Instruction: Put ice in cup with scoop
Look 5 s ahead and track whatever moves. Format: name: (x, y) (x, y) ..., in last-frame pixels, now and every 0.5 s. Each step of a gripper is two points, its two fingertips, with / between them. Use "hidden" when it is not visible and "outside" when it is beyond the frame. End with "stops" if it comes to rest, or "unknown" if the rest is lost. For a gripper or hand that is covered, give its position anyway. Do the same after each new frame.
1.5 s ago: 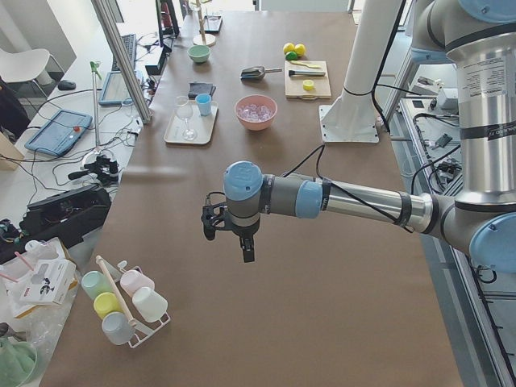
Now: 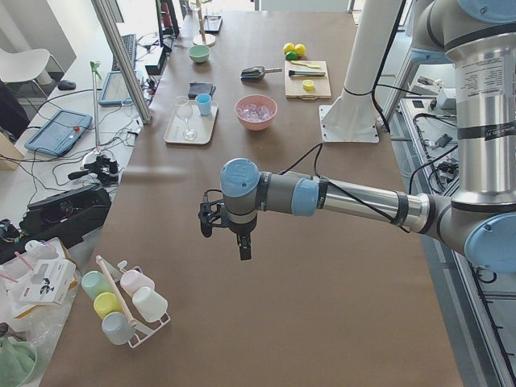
robot's left gripper: (244, 255)/(242, 227) (246, 256)/(243, 228) (248, 254)/(243, 226) (245, 252)/(243, 225) (236, 230)/(243, 206) (240, 201)/(252, 180) (243, 178)/(260, 164) (244, 164)/(262, 155) (246, 152)/(266, 149) (246, 148)/(265, 146) (243, 148)/(262, 149)
robot's right gripper: (252, 1)/outside (252, 6)/outside (255, 26)/(255, 19) (263, 53)/(263, 44) (270, 69)/(271, 60) (273, 74)/(273, 65) (274, 75)/(275, 66) (275, 75)/(276, 70) (275, 75)/(276, 70) (275, 74)/(276, 72) (273, 70)/(273, 68)

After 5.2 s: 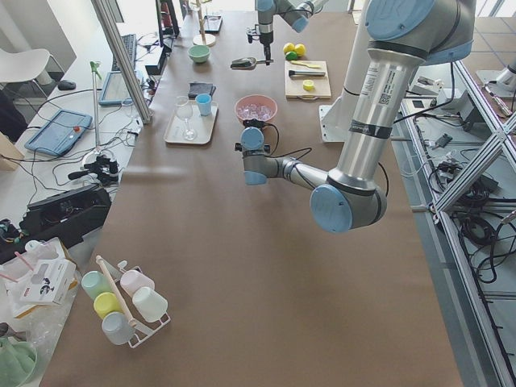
metal scoop: (247, 63) (240, 54) (235, 46) (239, 45) (244, 48) (248, 53) (252, 58) (256, 64) (260, 69) (264, 75) (266, 79)
robot's left gripper: (243, 150)/(262, 151) (238, 143)/(257, 145) (240, 138)/(259, 140) (244, 135)/(262, 136) stops
robot's right gripper: (268, 65)/(267, 63) (255, 45)/(253, 43) (255, 39)/(252, 37) (257, 31)/(254, 29) (260, 29)/(256, 27) (259, 29)/(256, 28) (261, 34)/(257, 33) (271, 40)/(267, 39) (275, 41)/(271, 41) (273, 44)/(269, 44) (272, 48)/(268, 47)

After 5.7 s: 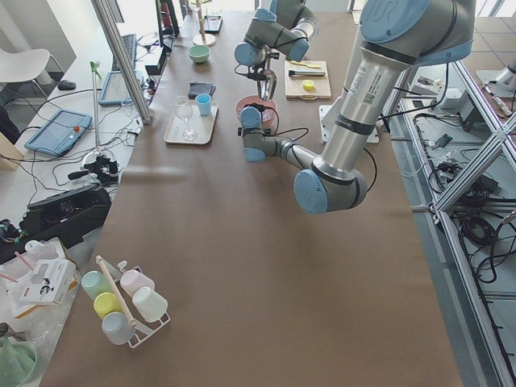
metal scoop: (268, 84) (266, 87) (264, 91) (263, 95) (260, 98) (259, 98) (259, 98) (259, 98) (260, 99) stops
robot's right gripper: (273, 54)/(269, 53) (270, 56)/(266, 56) (267, 58)/(263, 58) (267, 65)/(263, 64) (265, 71)/(261, 71) (265, 75)/(261, 75) (264, 77)/(260, 77) (264, 78)/(260, 78) (263, 80)/(259, 80) (264, 82)/(260, 82) (264, 84)/(261, 84)

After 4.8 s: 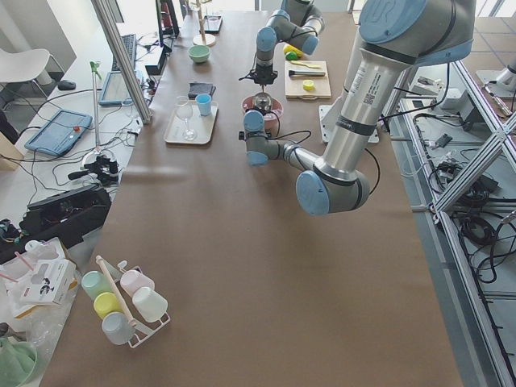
metal scoop: (262, 102) (261, 101) (261, 101) (259, 101) (258, 101) (257, 101) (257, 100) (255, 98) (253, 95) (248, 90) (239, 85)
robot's right gripper: (264, 84)/(260, 83) (264, 84)/(260, 84) (261, 83)/(258, 83) (259, 83)/(255, 83) (260, 86)/(256, 86) (259, 87)/(255, 87) (258, 87)/(254, 87) (256, 86)/(253, 86) (255, 83)/(251, 83) (252, 78)/(249, 78) (250, 76)/(246, 76)

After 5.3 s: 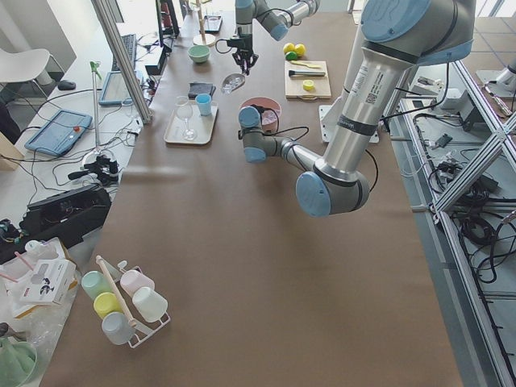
metal scoop: (234, 82) (221, 79) (207, 76) (209, 76) (212, 77) (216, 78) (221, 78) (224, 78) (224, 78) (225, 76) (230, 68)
robot's left gripper: (247, 140)/(265, 140) (245, 147)/(264, 145) (246, 154)/(265, 148) (250, 165)/(269, 156) (248, 179)/(267, 168) (243, 199)/(262, 185) (239, 220)/(257, 204) (237, 245)/(253, 227) (236, 267)/(251, 246) (236, 283)/(250, 260) (239, 294)/(253, 269)
robot's right gripper: (245, 72)/(242, 71) (239, 66)/(237, 65) (230, 66)/(228, 64) (230, 65)/(229, 63) (235, 64)/(233, 62) (240, 66)/(238, 64) (242, 64)/(241, 62) (242, 61)/(240, 59) (243, 61)/(241, 59) (243, 60)/(241, 58) (248, 53)/(246, 50)

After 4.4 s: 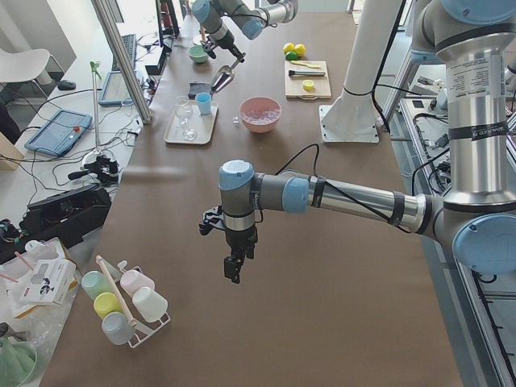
metal scoop: (224, 77) (229, 70) (233, 62) (238, 55) (245, 61) (250, 68) (255, 74) stops
robot's left gripper: (236, 280)/(250, 258) (239, 291)/(252, 267) (240, 301)/(254, 275) (244, 311)/(258, 283) (249, 327)/(261, 295) (253, 322)/(262, 289) (246, 300)/(250, 267) (241, 279)/(243, 247) (238, 267)/(242, 238) (236, 272)/(241, 243) (237, 276)/(242, 247)
robot's right gripper: (243, 60)/(241, 58) (246, 54)/(244, 52) (256, 50)/(255, 48) (259, 55)/(259, 53) (267, 64)/(268, 62) (273, 71)/(274, 69) (274, 76)/(274, 74) (274, 77)/(274, 75) (274, 78)/(274, 75) (274, 80)/(274, 72) (272, 77)/(272, 67)

